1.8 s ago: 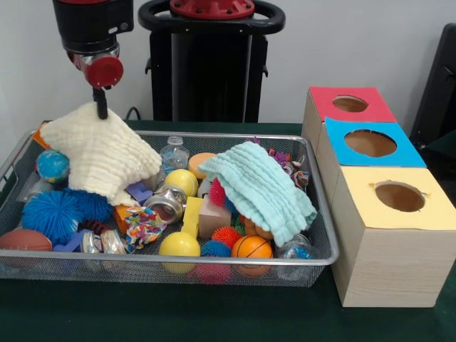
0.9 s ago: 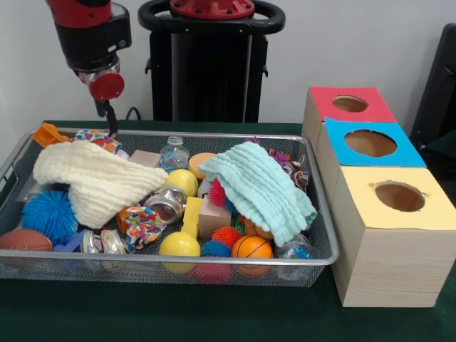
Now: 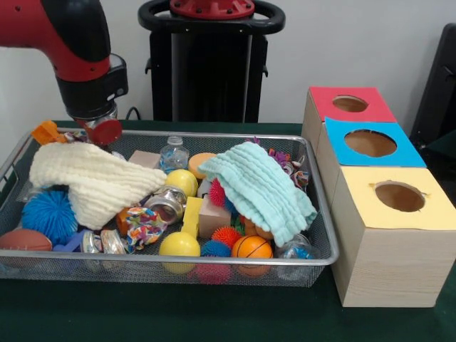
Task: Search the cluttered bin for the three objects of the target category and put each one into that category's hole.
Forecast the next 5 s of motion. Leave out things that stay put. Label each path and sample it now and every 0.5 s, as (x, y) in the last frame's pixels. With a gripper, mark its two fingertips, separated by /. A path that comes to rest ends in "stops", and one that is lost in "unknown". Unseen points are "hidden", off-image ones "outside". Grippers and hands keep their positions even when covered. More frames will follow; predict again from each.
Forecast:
cream cloth: (95, 180) (93, 182) (93, 182) (92, 186) (91, 201) (89, 208) (90, 210) (100, 219) (141, 233) (158, 236) (164, 237)
crushed printed can: (103, 249) (103, 249) (103, 249) (103, 249) (107, 246) (110, 243) (118, 242) (146, 237) (211, 241) (227, 240) (230, 238)
blue globe ball: hidden (42, 166) (42, 166) (42, 165) (50, 169) (52, 170) (53, 170) (53, 170) (57, 171) stops
long orange toy brick: (62, 146) (57, 150) (57, 150) (58, 151) (76, 163) (82, 169) (83, 171) (83, 172) (88, 178) stops
polka-dot paper wad: (84, 145) (78, 145) (78, 145) (82, 152) hidden hidden hidden hidden (148, 206) (159, 208) (163, 209)
gripper: (110, 167)/(99, 155) (101, 174)/(90, 162) (101, 175)/(91, 163) (103, 181)/(92, 169) (105, 220)/(94, 208) (107, 237)/(97, 223) (111, 239)/(100, 224) (117, 240)/(106, 225) (158, 257)/(145, 241) (194, 255)/(183, 237) (192, 256)/(182, 240)

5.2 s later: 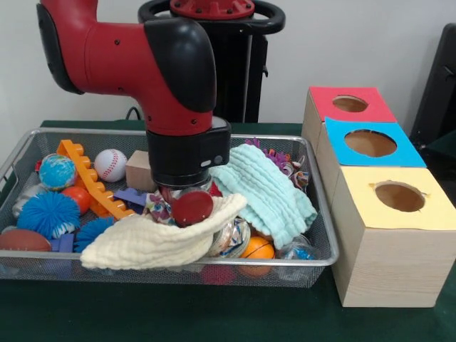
cream cloth: (162, 237) (162, 236) (177, 226) (188, 219) stops
mint green cloth: (262, 192) (263, 192) (266, 190) (271, 188) (267, 188) (262, 188) stops
crushed silver can: hidden hidden (166, 202) (164, 203) (164, 203) (158, 202) (133, 198) (123, 199) (120, 194) (119, 172) (128, 150)
crushed printed can: (229, 238) (228, 237) (234, 227) (242, 218) (237, 232) stops
long orange toy brick: (90, 179) (90, 179) (90, 179) (88, 179) (88, 179) (86, 178) (76, 174) stops
yellow tennis ball: hidden hidden (180, 185) (180, 185) (180, 185) (179, 186) (175, 190) stops
polka-dot paper wad: (162, 209) (162, 207) (146, 213) (139, 223) stops
gripper: (188, 257)/(178, 242) (188, 254)/(178, 241) (196, 228)/(187, 215) (214, 204)/(206, 192) (208, 201)/(200, 188) (172, 187)/(168, 173) (132, 193)/(131, 178) (119, 202)/(119, 187) (117, 199)/(115, 184) (116, 175)/(113, 159) (126, 143)/(121, 128)

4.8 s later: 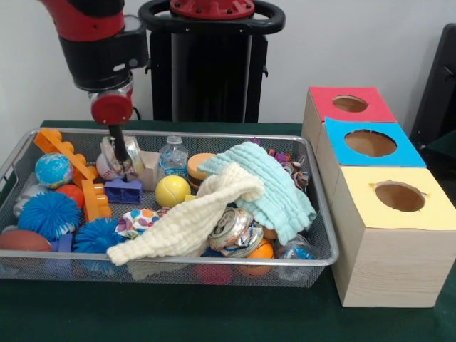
crushed silver can: (123, 157) (139, 137) (132, 143) (125, 152) (126, 153) (128, 161) (139, 201) stops
yellow tennis ball: (172, 192) (172, 192) (172, 192) (172, 192) (172, 192) (173, 192) (181, 187) stops
gripper: (120, 154)/(115, 139) (137, 132)/(131, 117) (131, 137)/(127, 124) (124, 146)/(121, 134) (125, 147)/(122, 134) (126, 148)/(122, 134) (125, 142)/(125, 142) (127, 144)/(127, 144) (131, 146)/(131, 146) (161, 157)/(161, 157) (202, 172)/(202, 172)

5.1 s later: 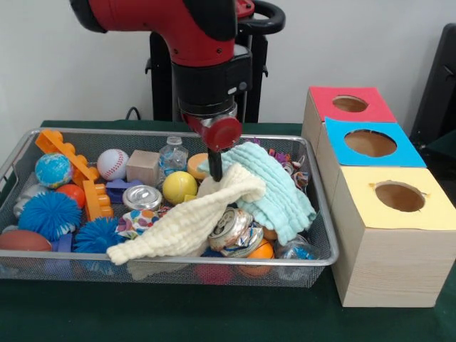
cream cloth: (186, 220) (188, 222) (191, 224) (192, 228) (193, 230) (188, 231) (172, 233) (165, 231) stops
mint green cloth: (261, 190) (264, 191) (266, 195) (262, 202) (261, 202) (260, 200) (259, 198) stops
crushed printed can: (235, 232) (236, 232) (236, 233) (235, 235) (230, 240) (222, 243) (210, 243) (208, 238) stops
gripper: (210, 173)/(210, 173) (231, 180)/(231, 180) (243, 188)/(243, 188) (250, 205)/(250, 205) (247, 222)/(235, 209) (242, 221)/(230, 209) (190, 212)/(181, 200) (136, 196)/(128, 183) (113, 181)/(104, 168) (99, 180)/(92, 167) (117, 180)/(109, 168)

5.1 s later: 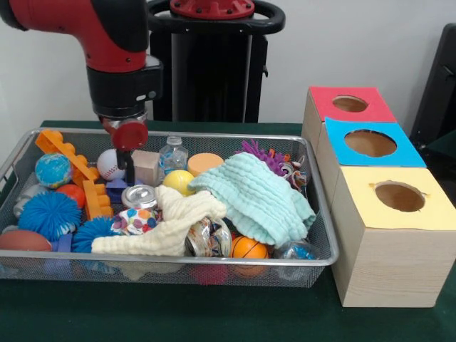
cream cloth: (165, 231) (165, 231) (165, 231) (165, 231) (165, 231) (165, 231) (165, 231) (157, 233) (151, 235) stops
mint green cloth: (255, 197) (255, 197) (255, 197) (255, 197) (255, 197) (255, 197) (255, 197) (236, 200) (214, 200) (204, 198) (198, 194)
crushed silver can: (140, 199) (140, 199) (140, 199) (140, 199) (140, 199) (140, 199) (140, 199) (129, 199) (116, 196) (109, 194) (101, 194)
purple puffer toy: (261, 162) (261, 162) (261, 162) (261, 162) (261, 162) (261, 162) (263, 164) (227, 164) (179, 166) (155, 169) (140, 172)
long orange toy brick: (77, 171) (77, 171) (77, 171) (77, 171) (77, 171) (77, 171) (77, 171) (75, 171) (71, 169) (69, 168) (67, 169)
white baseball: (113, 165) (113, 165) (113, 165) (113, 165) (113, 165) (113, 165) (113, 165) (110, 165) (104, 164) (101, 164) (99, 164)
yellow tennis ball: (179, 187) (179, 187) (179, 187) (179, 187) (179, 187) (179, 187) (179, 187) (164, 186) (147, 181) (141, 177) hidden
polka-dot paper wad: (134, 222) (134, 222) (134, 222) (134, 222) (134, 222) (134, 222) (134, 222) (128, 223) (120, 223) stops
gripper: (126, 180)/(119, 167) (181, 169)/(170, 157) (217, 152)/(205, 141) (273, 143)/(258, 133) (307, 168)/(292, 157) (296, 200)/(283, 188) (296, 210)/(283, 199) (273, 214)/(260, 204) (215, 215)/(203, 205) (206, 213)/(193, 203) (187, 203)/(172, 195)

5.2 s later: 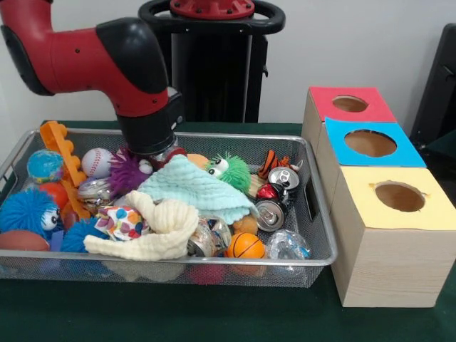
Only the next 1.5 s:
crushed silver can: (96, 194) (84, 203) (74, 210) (74, 210)
purple puffer toy: (131, 173) (114, 182) (101, 189) (100, 188)
blue globe ball: (46, 167) (54, 159) (62, 153) (64, 155)
long orange toy brick: (66, 170) (57, 181) (50, 191) (48, 191)
gripper: (176, 201)/(160, 194) (140, 200)/(121, 193) (129, 197)/(110, 191) (125, 195)/(106, 189)

